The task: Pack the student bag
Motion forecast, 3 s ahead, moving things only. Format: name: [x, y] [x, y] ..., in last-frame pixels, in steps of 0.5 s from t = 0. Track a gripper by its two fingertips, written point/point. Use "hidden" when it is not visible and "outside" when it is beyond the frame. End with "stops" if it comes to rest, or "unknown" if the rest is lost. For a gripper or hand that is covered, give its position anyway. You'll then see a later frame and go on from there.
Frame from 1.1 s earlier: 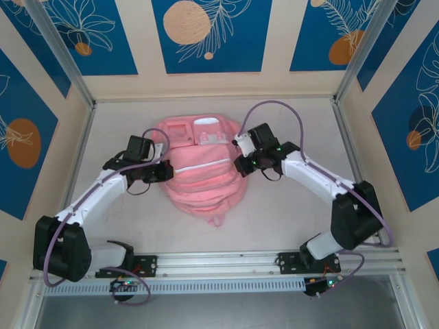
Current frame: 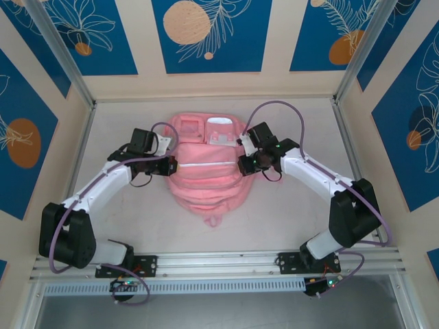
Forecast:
robot's left gripper: [176, 167]/[176, 167] [150, 156]/[171, 155] [107, 172]/[130, 159] [112, 170]/[136, 163] [125, 160]/[149, 159] [130, 156]/[154, 157] [130, 157]/[153, 158]
robot's right gripper: [242, 167]/[243, 166] [247, 149]/[268, 145] [286, 137]/[312, 141] [281, 162]/[305, 163] [277, 151]/[300, 150] stops

